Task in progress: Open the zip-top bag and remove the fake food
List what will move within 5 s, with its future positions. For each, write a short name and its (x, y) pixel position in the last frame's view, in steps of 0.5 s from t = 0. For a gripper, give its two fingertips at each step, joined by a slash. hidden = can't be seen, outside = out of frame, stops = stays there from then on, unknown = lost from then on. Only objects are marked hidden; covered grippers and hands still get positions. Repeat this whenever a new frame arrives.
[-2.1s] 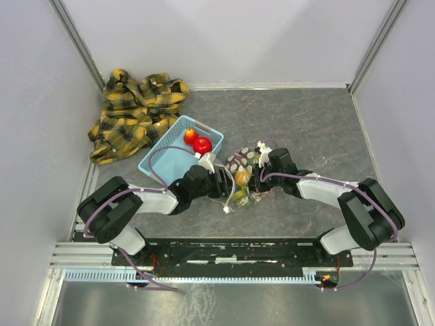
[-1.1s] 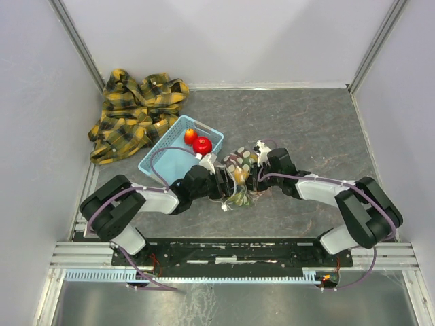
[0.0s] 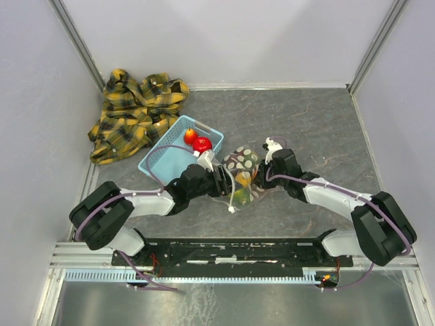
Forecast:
green and orange mango: (237, 194) (232, 193) (226, 194) (220, 197) (214, 196) (206, 180) (196, 166) (187, 158) (185, 154) (183, 149) (186, 153)
robot's left gripper: (231, 187)/(241, 186) (224, 185)/(236, 184) (218, 186)/(230, 185) (211, 189)/(224, 189) (205, 191)/(218, 191) (198, 176)/(212, 177) (185, 157)/(199, 156) (174, 151)/(189, 149) (173, 150)/(188, 147) (169, 143)/(187, 138) (167, 139)/(184, 133)

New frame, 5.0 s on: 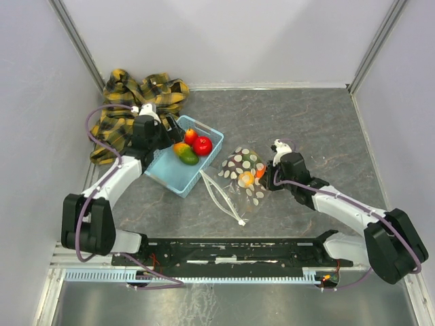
small yellow fruit: (247, 179) (247, 179) (247, 179) (247, 179) (247, 179) (247, 179) (245, 180) (242, 181) (240, 183) stops
robot's left gripper: (166, 139)/(184, 132) (174, 147)/(188, 143) (184, 165)/(192, 163) (199, 184)/(204, 182) (211, 194)/(216, 194) (215, 195)/(221, 194) (218, 195)/(226, 194) (221, 191)/(231, 190) (225, 192)/(235, 191) (226, 186)/(237, 187) (226, 182)/(239, 185)
robot's right gripper: (259, 180)/(261, 180) (258, 179)/(261, 179) (258, 179)/(260, 179) (256, 174)/(259, 173) (252, 169)/(255, 168) (251, 168)/(253, 167) (251, 171)/(253, 170) (250, 172)/(251, 172) (248, 174)/(249, 174) (245, 175)/(246, 174) (243, 175)/(244, 175)

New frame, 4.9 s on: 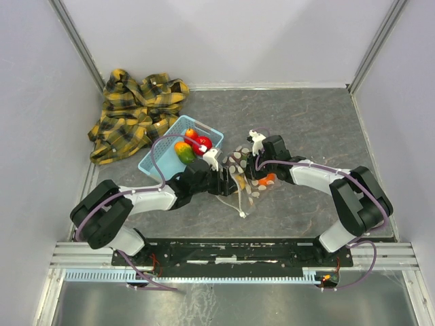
small yellow fruit: (238, 183) (237, 181) (236, 181) (235, 180) (235, 180) (231, 179) (224, 182) (218, 185) (214, 188) (210, 190) (205, 183)
robot's left gripper: (226, 184)/(239, 186) (226, 181)/(239, 185) (226, 180)/(240, 184) (226, 181)/(240, 186) (226, 182)/(240, 186) (225, 179)/(238, 183) (218, 183)/(232, 187) (212, 185)/(226, 190) (206, 191)/(221, 196) (201, 194)/(216, 198) (197, 186)/(212, 190)

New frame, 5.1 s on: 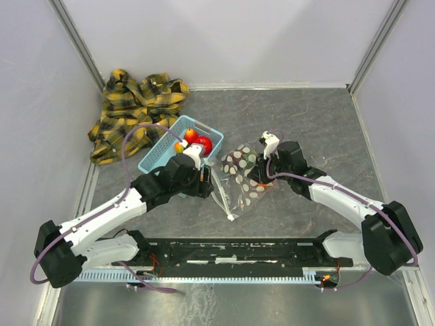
small yellow fruit: (205, 181) (194, 171) (185, 162) (180, 160) (179, 159) (178, 163) (178, 169) (177, 173) stops
robot's left gripper: (196, 183)/(212, 187) (186, 171)/(203, 174) (175, 166)/(191, 167) (169, 167)/(186, 167) (166, 168)/(183, 167) (163, 167)/(181, 166) (161, 165)/(180, 164) (159, 161)/(181, 159) (171, 165)/(189, 164) (184, 173)/(196, 172) (195, 180)/(204, 179)

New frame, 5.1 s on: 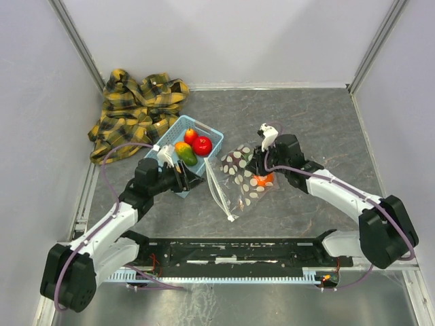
bright orange fruit: (264, 177) (262, 177) (263, 175) (263, 176) (261, 176) (257, 178) (254, 178) (252, 178) stops
robot's left gripper: (196, 180)/(204, 180) (206, 187)/(213, 187) (213, 193)/(218, 193) (212, 192)/(217, 193) (211, 190)/(215, 191) (218, 191)/(222, 191) (223, 187)/(229, 187) (222, 186)/(227, 186) (222, 187)/(227, 187) stops
robot's right gripper: (246, 167)/(248, 166) (257, 158)/(260, 157) (275, 168)/(278, 168) (275, 171)/(278, 171) (273, 171)/(276, 171) (269, 175)/(271, 175) (262, 174)/(264, 173) (267, 163)/(272, 162) (263, 172)/(267, 171) (263, 176)/(266, 175) (260, 168)/(267, 165)

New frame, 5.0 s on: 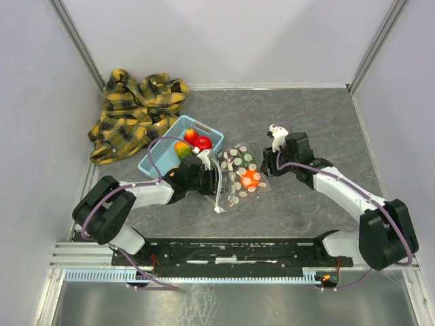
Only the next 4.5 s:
bright orange fruit: (250, 179) (247, 179) (242, 180) (240, 181) (240, 182) (239, 184) (238, 184) stops
dark green fruit: (244, 159) (244, 159) (243, 161) (242, 162) (242, 163) (242, 164) (241, 165) stops
robot's left gripper: (221, 190)/(227, 190) (221, 190)/(228, 190) (222, 190)/(229, 191) (228, 187)/(236, 188) (234, 186)/(236, 186) (236, 185)/(236, 185) (226, 187)/(235, 188) (214, 190)/(224, 193) (217, 189)/(227, 197) (218, 184)/(228, 197)
robot's right gripper: (260, 170)/(267, 166) (259, 175)/(263, 173) (253, 178)/(257, 176) (250, 178)/(254, 176) (248, 176)/(253, 173) (248, 177)/(252, 175) (247, 180)/(250, 178) stops

